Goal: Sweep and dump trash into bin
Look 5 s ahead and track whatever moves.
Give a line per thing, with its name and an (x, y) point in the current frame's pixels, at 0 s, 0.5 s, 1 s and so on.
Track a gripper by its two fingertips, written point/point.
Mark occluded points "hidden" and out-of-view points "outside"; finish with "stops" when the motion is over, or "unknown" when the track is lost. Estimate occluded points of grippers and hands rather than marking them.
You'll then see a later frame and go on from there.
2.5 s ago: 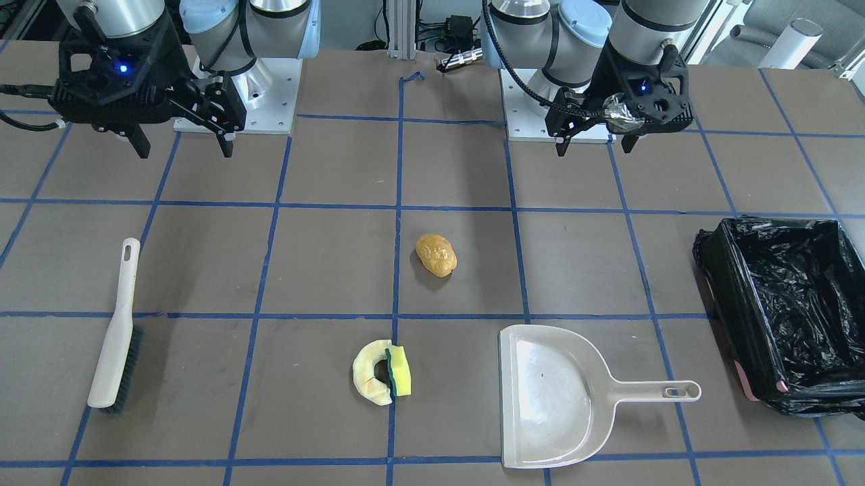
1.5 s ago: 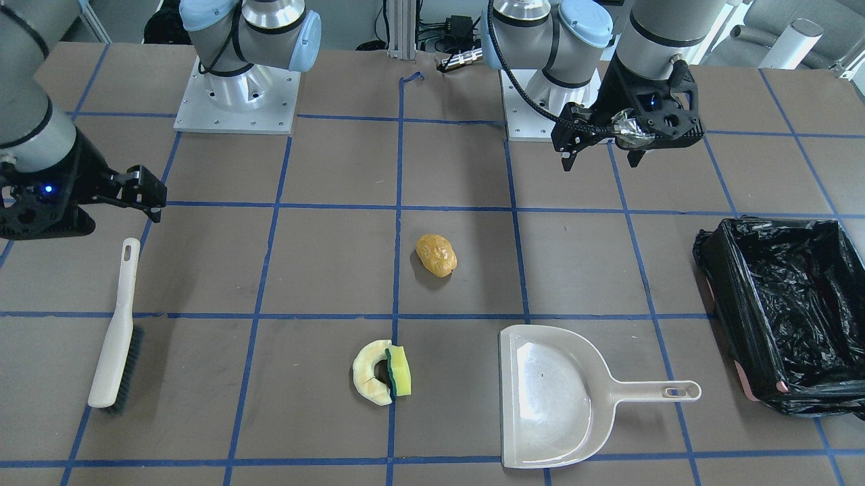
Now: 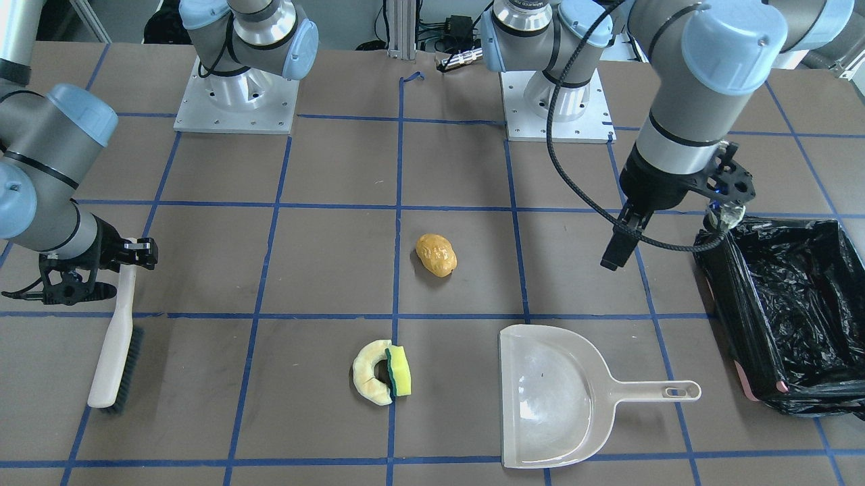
white hand brush: (116, 332) (121, 335) (158, 339) (199, 343) (238, 345) (277, 347) (311, 348) (327, 346) (344, 343) (387, 366) (437, 386)
pale curved melon slice: (370, 371) (370, 371) (370, 371) (370, 371) (370, 371) (370, 371) (371, 371) (372, 371) (373, 371) (420, 383) (474, 399)
yellow-green sponge: (399, 371) (399, 371) (399, 371) (399, 371) (399, 371) (399, 371) (399, 371) (399, 371) (399, 371) (441, 374) (494, 386)
robot's left gripper: (629, 225)/(610, 268) (640, 268)/(642, 318) (637, 315)/(647, 368) (637, 348)/(647, 403) (644, 359)/(654, 413) (644, 372)/(654, 416) (659, 386)/(664, 406) (652, 383)/(656, 403) (643, 387)/(647, 407) stops
robot's right gripper: (151, 265)/(118, 268) (141, 266)/(125, 268) (137, 269)/(120, 269) (219, 266)/(203, 265) (294, 267)/(279, 265) (324, 267)/(309, 266) (328, 268)/(312, 267) (335, 265)/(320, 264) (360, 266)/(346, 264) (402, 289)/(388, 287) (462, 306)/(448, 303)

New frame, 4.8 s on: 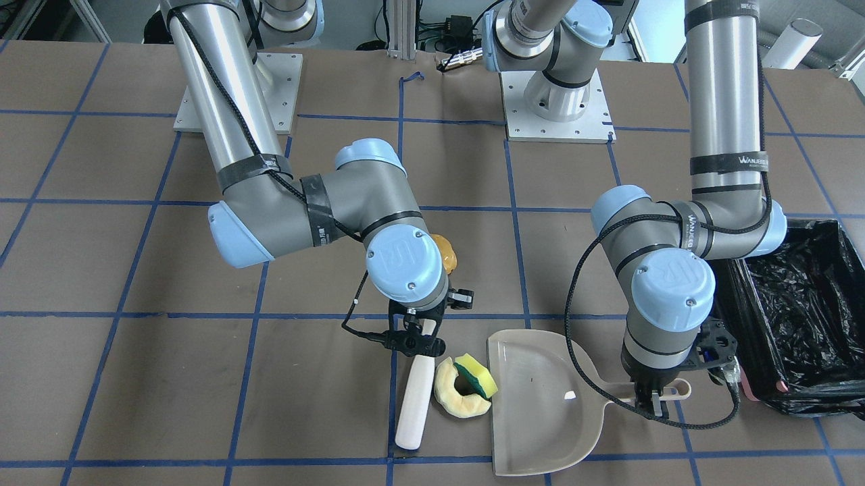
white hand brush: (418, 383) (467, 390) (449, 359) (424, 325) (390, 279) (361, 232) (372, 218) (394, 213) (427, 226) (469, 253) (482, 272)
white dustpan: (561, 400) (561, 400) (559, 394) (558, 387) (552, 365) (541, 320) (533, 291) (529, 284) stops
yellow-brown potato: (435, 255) hidden hidden hidden (435, 255) (435, 255) (435, 255) (435, 255) (457, 271) (493, 297) (512, 314)
pale curved melon slice: (457, 392) (499, 410) (512, 409) (523, 406) (524, 385) (514, 339) (508, 309) (504, 301) (511, 299) (523, 299) (530, 300)
yellow-green sponge: (474, 377) (523, 400) (538, 402) (549, 401) (551, 383) (539, 337) (532, 308) (529, 299) (533, 294) (542, 292) (547, 291)
robot's left gripper: (638, 386)/(642, 405) (637, 386)/(642, 405) (637, 386)/(642, 405) (637, 384)/(641, 403) (628, 356)/(632, 374) (611, 308)/(614, 324) (602, 273)/(604, 288) (596, 265)/(599, 280) stops
robot's right gripper: (437, 302)/(423, 300) (501, 306)/(486, 304) (523, 298)/(508, 297) (464, 264)/(448, 264) (394, 189)/(379, 189) (379, 162)/(365, 159) (407, 144)/(395, 140) (427, 146)/(415, 141) (452, 177)/(440, 173) (496, 204)/(483, 202) (498, 208)/(485, 207)

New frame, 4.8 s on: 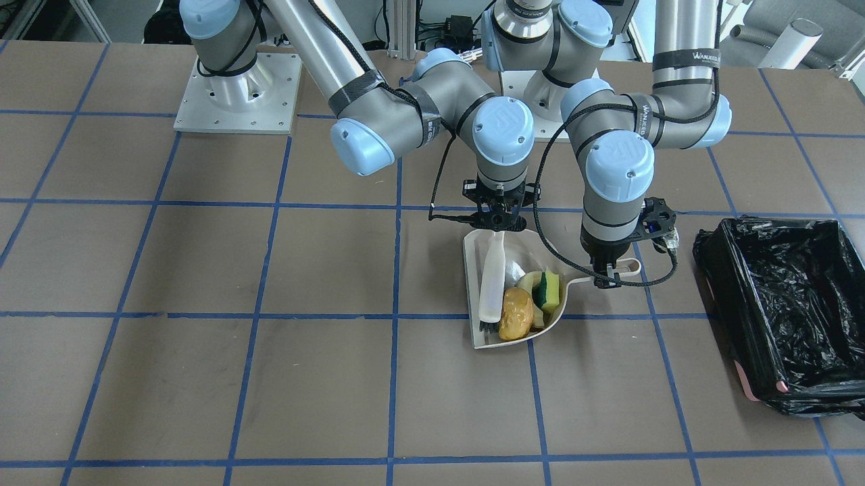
white hand brush: (493, 269) (464, 276) (426, 287) (280, 331) (151, 367) (117, 362) (92, 359) (96, 357) stops
white dustpan: (528, 285) (526, 286) (528, 287) (570, 279) (624, 267) (736, 233) (827, 212) (850, 237) (864, 257) (864, 265) (864, 275)
yellow-brown potato: (515, 313) (509, 315) (506, 317) (548, 312) (602, 302) (713, 264) (798, 240) (802, 261) (790, 278) (757, 285) (757, 291)
pale curved melon slice: (531, 300) (528, 301) (528, 302) (572, 297) (626, 288) (741, 255) (827, 231) hidden hidden (844, 283) (767, 288)
yellow-green sponge: (547, 290) (545, 292) (547, 294) (592, 290) (648, 281) (762, 250) (849, 227) hidden hidden hidden (827, 311)
robot's left gripper: (596, 268)/(599, 283) (595, 270)/(599, 285) (589, 271)/(593, 287) (601, 268)/(605, 285) (702, 270)/(706, 288) (853, 238)/(857, 256) outside outside outside outside outside
robot's right gripper: (506, 207)/(493, 206) (477, 204)/(464, 204) (415, 217)/(401, 217) (292, 259)/(276, 260) (176, 290)/(159, 289) (122, 296)/(105, 296) (115, 286)/(99, 286) (114, 284)/(98, 284) (122, 285)/(96, 286) (123, 288)/(89, 288) (102, 282)/(38, 281)

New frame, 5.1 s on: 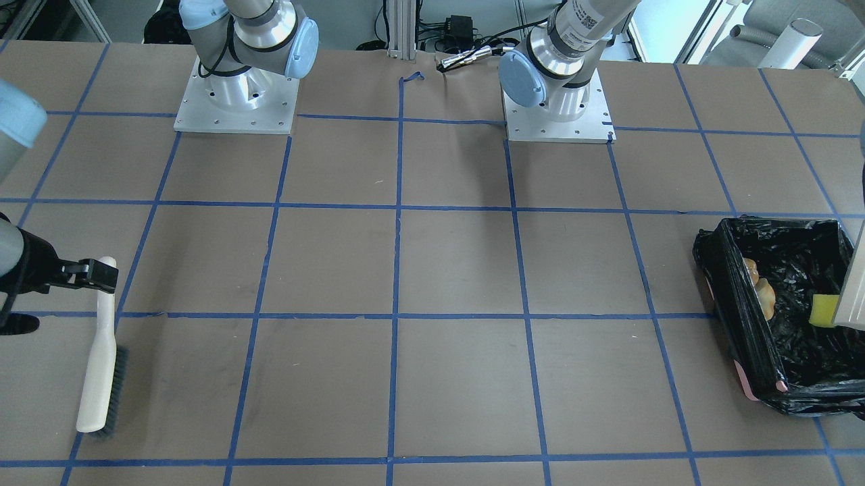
white dustpan: (864, 277) (855, 280) (780, 297) (697, 316) (647, 348) (610, 385) (589, 403) (585, 400) (580, 398) stops
robot's left gripper: outside outside outside (761, 325)/(766, 346) (690, 366)/(695, 386) (674, 393)/(679, 413) (656, 391)/(660, 410) (652, 389)/(656, 409) (657, 387)/(661, 407) (659, 366)/(669, 410) (661, 350)/(659, 397)
robot's right gripper: (98, 274)/(30, 273) (128, 190)/(52, 187) (236, 149)/(162, 147) (264, 145)/(193, 147) stops

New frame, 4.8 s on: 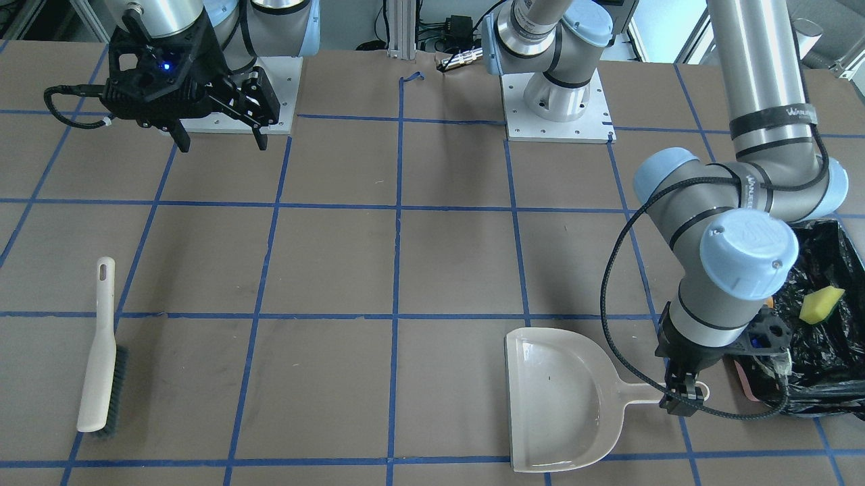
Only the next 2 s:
robot's left gripper: (661, 359)/(667, 406) (647, 317)/(629, 364) (635, 269)/(588, 296) (628, 209)/(568, 217) (623, 171)/(560, 168)

